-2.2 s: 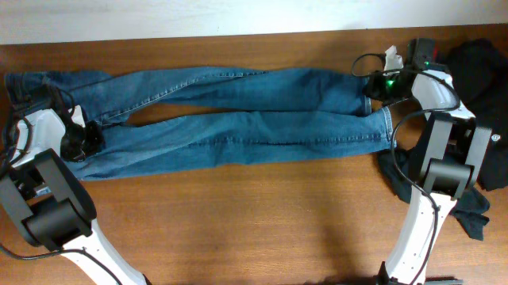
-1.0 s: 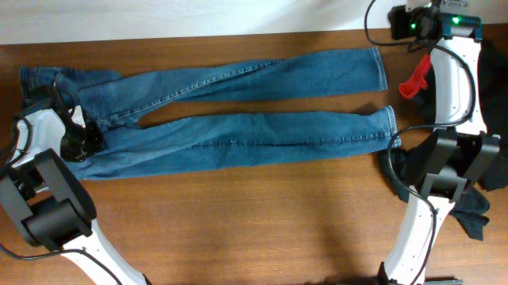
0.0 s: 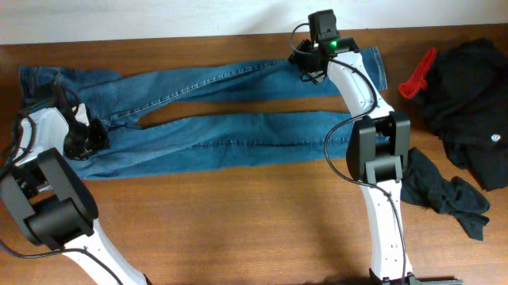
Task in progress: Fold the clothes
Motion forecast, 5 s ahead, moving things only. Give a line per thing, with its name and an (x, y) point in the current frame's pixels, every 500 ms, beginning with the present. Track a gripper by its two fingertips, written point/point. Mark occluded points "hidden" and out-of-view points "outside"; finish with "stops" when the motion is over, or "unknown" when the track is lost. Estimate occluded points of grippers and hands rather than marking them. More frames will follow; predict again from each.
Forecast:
robot's left gripper: (99, 150)/(108, 146) (100, 150)/(109, 145) (107, 146)/(117, 142) (108, 146)/(118, 142) (110, 145)/(119, 141) (110, 145)/(119, 141) (110, 145)/(119, 141) (110, 145)/(119, 141) (110, 145)/(119, 141) (110, 145)/(119, 141) (114, 137)/(121, 134)
robot's right gripper: (294, 59)/(308, 72) (297, 59)/(303, 66) (279, 8)/(279, 8) (335, 65)/(335, 65) (354, 59)/(368, 62) (347, 41)/(348, 41) (349, 46)/(349, 46) (371, 51)/(396, 64) (334, 31)/(335, 31) (375, 68)/(390, 72) (331, 66)/(342, 69)

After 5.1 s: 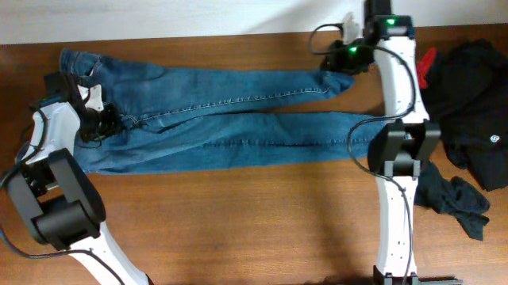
robot's left gripper: (119, 128)/(125, 126) (83, 160)/(84, 159) (80, 163)/(83, 161) (80, 164)/(83, 162) (79, 164)/(82, 161) (81, 161)/(84, 159) (81, 161)/(84, 159) (82, 160)/(85, 158) (147, 101)/(150, 101) (173, 112)/(181, 114) (173, 112)/(181, 114)
robot's right gripper: (321, 67)/(332, 69) (359, 51)/(362, 52) (366, 62)/(384, 76) (353, 9)/(353, 9) (355, 43)/(369, 63) (344, 54)/(359, 73) (341, 17)/(342, 18) (399, 63)/(408, 70) (341, 69)/(347, 71) (331, 59)/(357, 68) (336, 63)/(361, 83)

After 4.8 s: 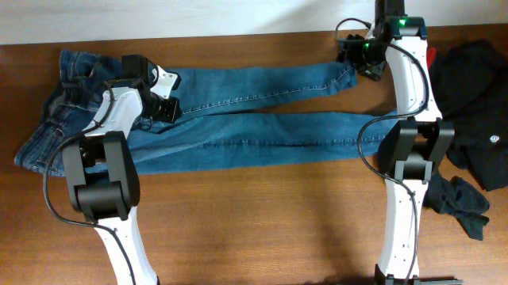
robot's left gripper: (173, 112)/(181, 114) (173, 112)/(181, 114) (173, 113)/(181, 114) (173, 113)/(181, 114) (173, 113)/(181, 114) (159, 112)/(173, 114) (98, 127)/(115, 122) (121, 132)/(129, 131) (120, 124)/(127, 123) (103, 113)/(119, 110) (93, 128)/(110, 123)
robot's right gripper: (337, 60)/(361, 74) (335, 63)/(355, 86) (324, 20)/(331, 27) (378, 58)/(389, 70) (394, 58)/(400, 66) (391, 59)/(404, 68) (328, 99)/(347, 99) (257, 147)/(257, 147) (254, 155)/(254, 155) (265, 171)/(265, 171) (266, 167)/(266, 167)

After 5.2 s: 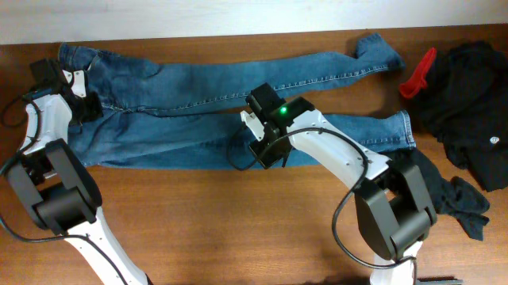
blue denim jeans: (200, 113) (202, 112) (202, 112) (202, 112) (202, 112) (203, 111) (205, 110) (206, 108) stops
robot's left gripper: (93, 111)/(95, 111) (76, 124)/(87, 121) (64, 111)/(76, 107) (51, 105)/(70, 100) (53, 102)/(73, 97) (54, 101)/(74, 97) (54, 100)/(74, 96) (49, 98)/(74, 93) (53, 132)/(83, 121) (71, 163)/(89, 151) (88, 153)/(93, 149)
robot's right gripper: (265, 159)/(265, 159) (275, 150)/(277, 149) (369, 120)/(387, 128) (391, 127)/(413, 134) (391, 125)/(412, 131) (396, 136)/(414, 140) (397, 138)/(397, 138) (422, 93)/(422, 93) (428, 95)/(428, 96) stops

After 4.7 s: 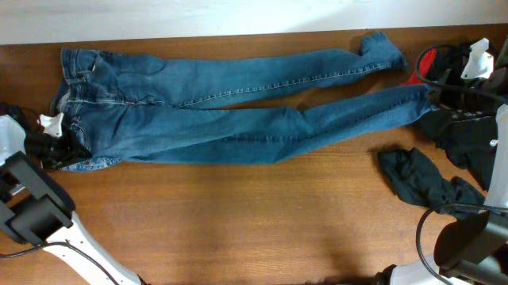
blue denim jeans: (208, 107) (208, 107) (208, 107) (190, 103) (189, 106) (189, 113) (181, 123) (181, 123) (181, 123) (181, 123) (175, 111)
robot's left gripper: (89, 156)/(92, 154) (81, 152)/(94, 143) (101, 146)/(101, 146) (11, 105)/(11, 105) outside (8, 112)/(8, 112) (10, 121)/(10, 121) (10, 121)/(10, 121) (9, 120)/(9, 120) (8, 119)/(8, 119) outside
robot's right gripper: (428, 95)/(429, 95) (429, 92)/(430, 93) (429, 92)/(430, 92) (443, 80)/(443, 80) (444, 69)/(444, 69) (443, 71)/(449, 72) (431, 83)/(441, 87) (378, 111)/(396, 117) (376, 115)/(391, 119) (381, 121)/(382, 121) (400, 60)/(400, 60)

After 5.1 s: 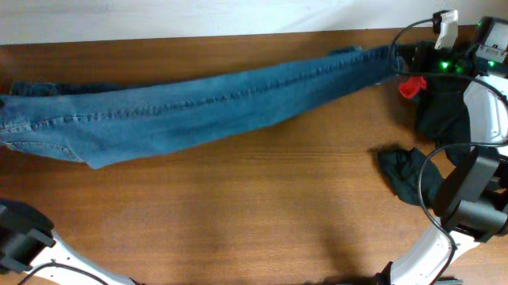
blue denim jeans: (173, 108) (179, 113) (183, 116) (181, 113) (192, 112) (192, 130) (200, 123) (210, 81) (217, 84) (201, 97) (194, 103)
robot's left gripper: outside (2, 138)/(2, 138) (5, 136)/(5, 136) (6, 122)/(6, 122) (44, 92)/(44, 92) (59, 89)/(59, 89) (56, 86)/(56, 86) (48, 35)/(48, 35) (75, 92)/(80, 92) (95, 128)/(103, 127) (122, 155)/(129, 154)
robot's right gripper: (400, 49)/(400, 49) (418, 73)/(418, 74) (426, 72)/(426, 73) (429, 66)/(429, 66) (430, 59)/(430, 60) (430, 60)/(430, 60) (432, 57)/(433, 57) (454, 1)/(454, 1) (423, 29)/(424, 29) (428, 53)/(430, 54) (423, 78)/(433, 87)

